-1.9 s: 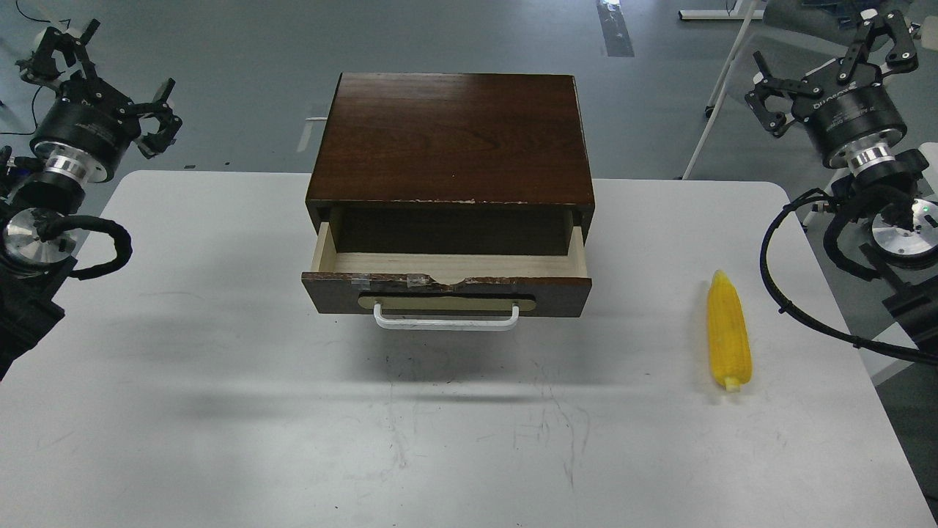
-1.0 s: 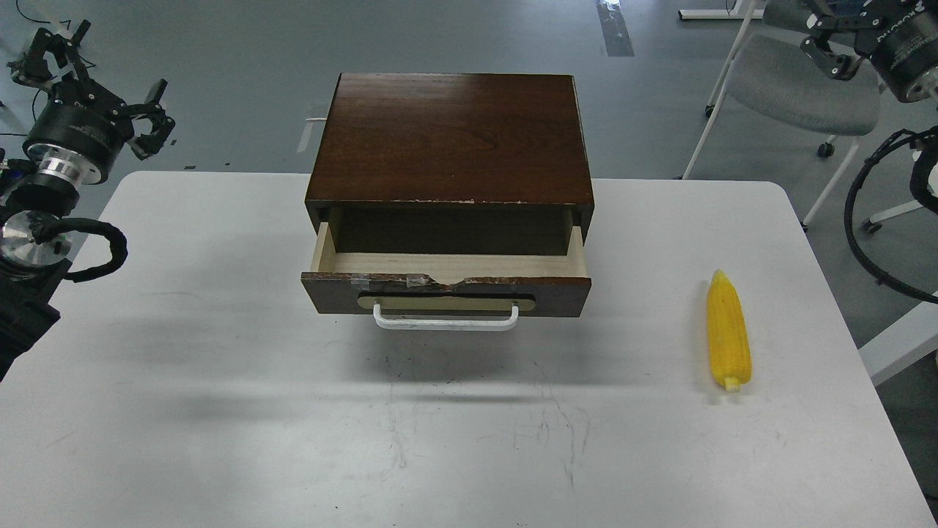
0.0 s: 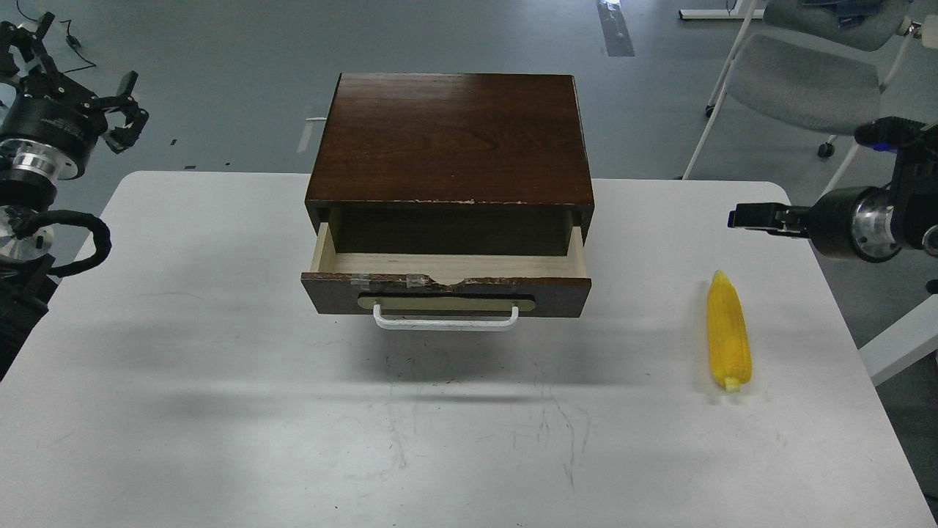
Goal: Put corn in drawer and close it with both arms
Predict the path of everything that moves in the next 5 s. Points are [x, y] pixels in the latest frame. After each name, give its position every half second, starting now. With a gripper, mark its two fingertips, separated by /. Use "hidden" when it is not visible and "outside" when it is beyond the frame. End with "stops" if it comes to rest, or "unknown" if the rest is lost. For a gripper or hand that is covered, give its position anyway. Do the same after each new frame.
yellow corn cob: [728, 331] [728, 331] [727, 330] [741, 171] [543, 82] [455, 153] [431, 222] [431, 245] stops
robot's left gripper: [38, 15]/[118, 66] [38, 20]/[117, 71] [34, 23]/[114, 73] [7, 17]/[91, 68] outside/[78, 73] outside/[65, 78] outside/[30, 81] outside/[27, 81] outside/[33, 74] outside/[58, 31] outside
robot's right gripper: [733, 231]/[791, 244] [704, 299]/[751, 308] [713, 315]/[730, 319] [739, 133]/[742, 133] [520, 60]/[522, 57] [414, 216]/[415, 210] [423, 269]/[427, 217] [435, 260]/[443, 202] [427, 53]/[486, 12] outside outside/[824, 51]

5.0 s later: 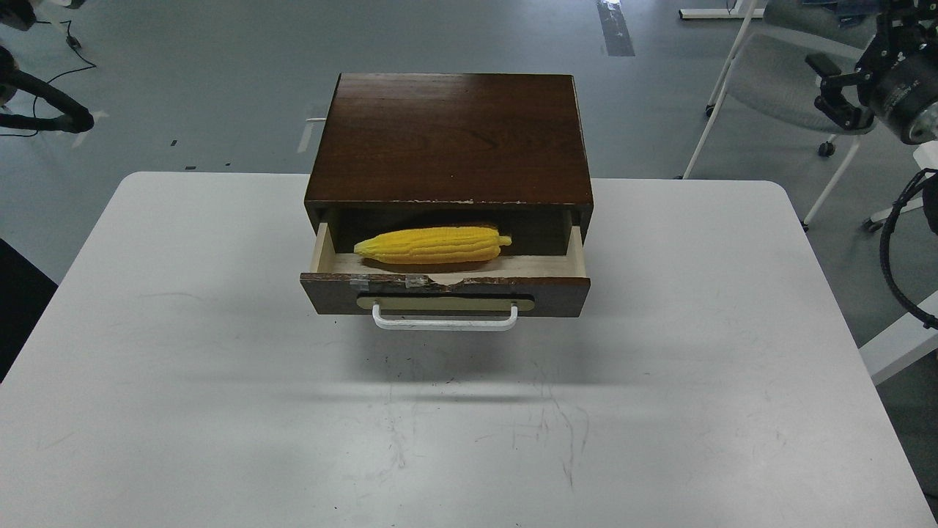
wooden drawer with white handle: [447, 270] [447, 270] [447, 270] [447, 270] [447, 270] [447, 270] [447, 270] [447, 268] [447, 262] [447, 247] [448, 235]
robot's left gripper: outside [531, 9]/[531, 9] [554, 311]/[554, 311] [524, 381]/[524, 381] [513, 367]/[513, 367] [494, 367]/[494, 367] [479, 347]/[479, 347] [465, 332]/[465, 332] [460, 320]/[460, 320] [440, 293]/[440, 293] [423, 271]/[423, 271]
robot's right gripper: outside/[827, 51] outside/[839, 68] [888, 40]/[823, 104] [843, 66]/[771, 116] [842, 117]/[768, 148] [840, 123]/[768, 155] [832, 125]/[762, 158] [831, 123]/[761, 157] [836, 122]/[766, 157] [837, 124]/[767, 159] [847, 120]/[776, 155]

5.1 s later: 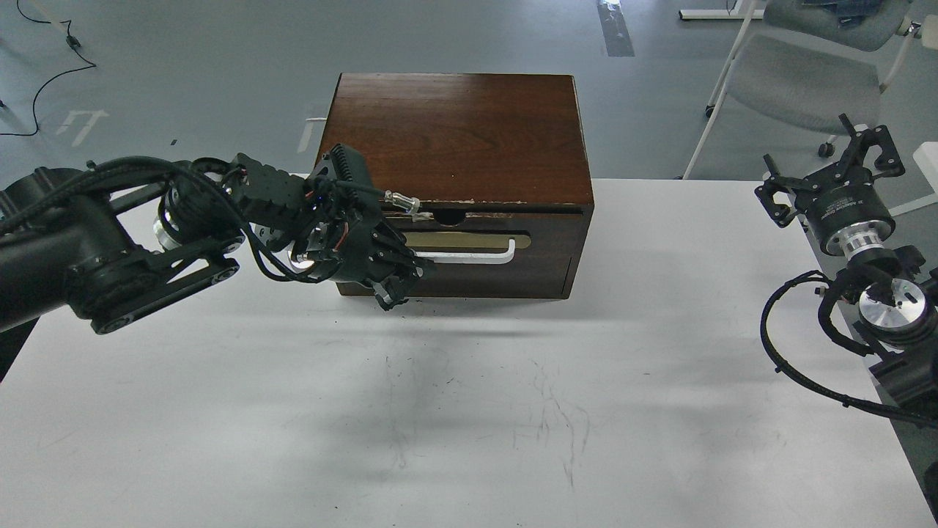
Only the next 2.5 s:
robot's left gripper: [420, 268]/[420, 268] [411, 263]/[411, 263] [435, 285]/[435, 285] [459, 205]/[459, 205] outside/[227, 4] [20, 17]/[99, 74]
robot's right gripper: [848, 120]/[776, 155] [847, 120]/[775, 155] [856, 123]/[783, 158] [859, 114]/[785, 149] [854, 93]/[779, 128] [810, 94]/[740, 129]

